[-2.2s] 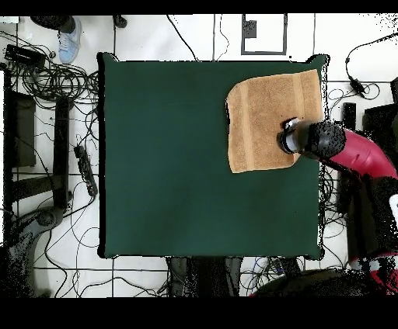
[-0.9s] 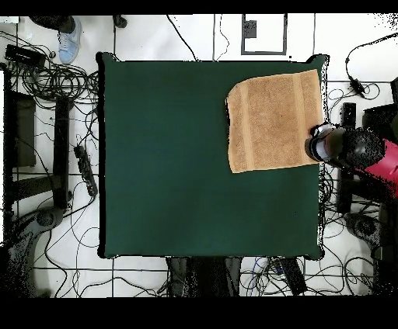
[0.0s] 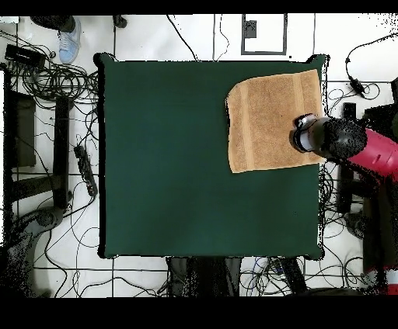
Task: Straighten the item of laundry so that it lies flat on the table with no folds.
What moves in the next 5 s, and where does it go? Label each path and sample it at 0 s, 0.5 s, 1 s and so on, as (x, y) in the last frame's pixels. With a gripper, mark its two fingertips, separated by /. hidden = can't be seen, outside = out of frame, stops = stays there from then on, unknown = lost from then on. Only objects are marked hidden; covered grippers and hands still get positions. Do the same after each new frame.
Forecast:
gripper: (297, 124)/(300, 136) (273, 112)/(278, 124) (258, 99)/(261, 111) (246, 87)/(248, 100) (238, 89)/(239, 101) (233, 87)/(234, 99) (234, 90)/(234, 94) (234, 91)/(234, 91) (240, 99)/(240, 99) (245, 104)/(245, 104) (225, 105)/(225, 105)

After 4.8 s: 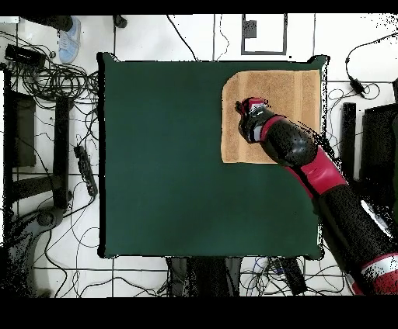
gripper: (238, 104)/(238, 104) (219, 105)/(219, 105) (206, 121)/(206, 121) (231, 144)/(231, 144) (292, 150)/(292, 150) (309, 152)/(309, 152) (290, 153)/(290, 153) (277, 150)/(277, 150) (269, 147)/(269, 147) (267, 146)/(267, 146) (262, 142)/(262, 142)

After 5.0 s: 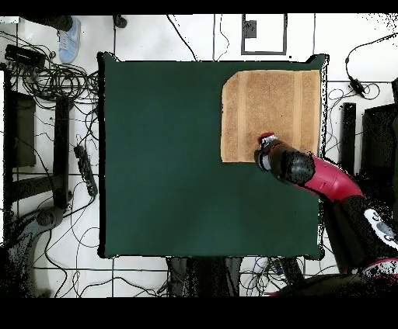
gripper: (265, 143)/(265, 143) (246, 141)/(246, 141) (225, 140)/(225, 140) (224, 134)/(227, 145) (233, 135)/(235, 146) (240, 133)/(242, 144) (240, 132)/(242, 143) (240, 131)/(241, 142) (240, 136)/(240, 136) stops

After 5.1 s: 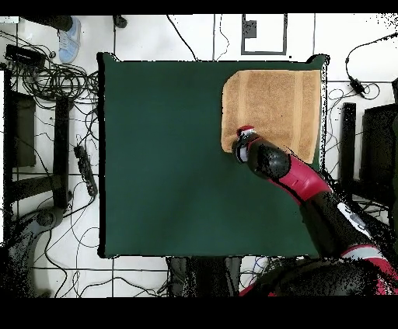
orange towel: (271, 114) (271, 114) (264, 114) (254, 113) (252, 113) (253, 114) (261, 117) (266, 122) (265, 123) (261, 122) (257, 120)
gripper: (240, 135)/(240, 135) (240, 135)/(240, 135) (232, 129)/(232, 129) (218, 122)/(218, 122) (215, 120)/(215, 120) (217, 124)/(217, 124) (236, 132)/(236, 132) (248, 142)/(248, 142) (247, 143)/(247, 143) (234, 140)/(234, 140) (223, 136)/(223, 136)

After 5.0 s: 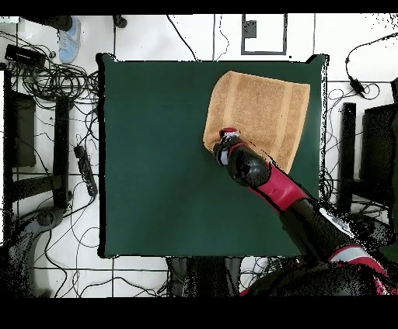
orange towel: (257, 120) (254, 118) (250, 117) (249, 117) (257, 117) (265, 122) (279, 129) (296, 134) (297, 134) (293, 127) (286, 120)
gripper: (222, 134)/(222, 134) (216, 129)/(216, 129) (214, 125)/(214, 125) (218, 126)/(218, 126) (242, 138)/(242, 138) (255, 144)/(255, 144) (284, 156)/(284, 156) (296, 159)/(296, 159) (293, 156)/(293, 156) (287, 145)/(287, 145) (265, 133)/(265, 133)

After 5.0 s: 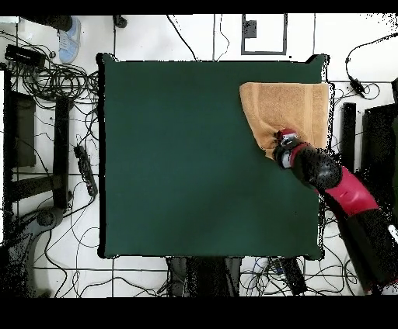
orange towel: (287, 120) (281, 119) (280, 120) (275, 119) (267, 118) (264, 119) stops
gripper: (275, 136)/(275, 136) (254, 132)/(254, 132) (248, 136)/(248, 136) (243, 131)/(243, 131) (231, 125)/(231, 125) (229, 125)/(229, 125) (228, 128)/(228, 128) (229, 121)/(227, 132) (232, 121)/(229, 133) (252, 128)/(249, 139) (295, 143)/(293, 155)

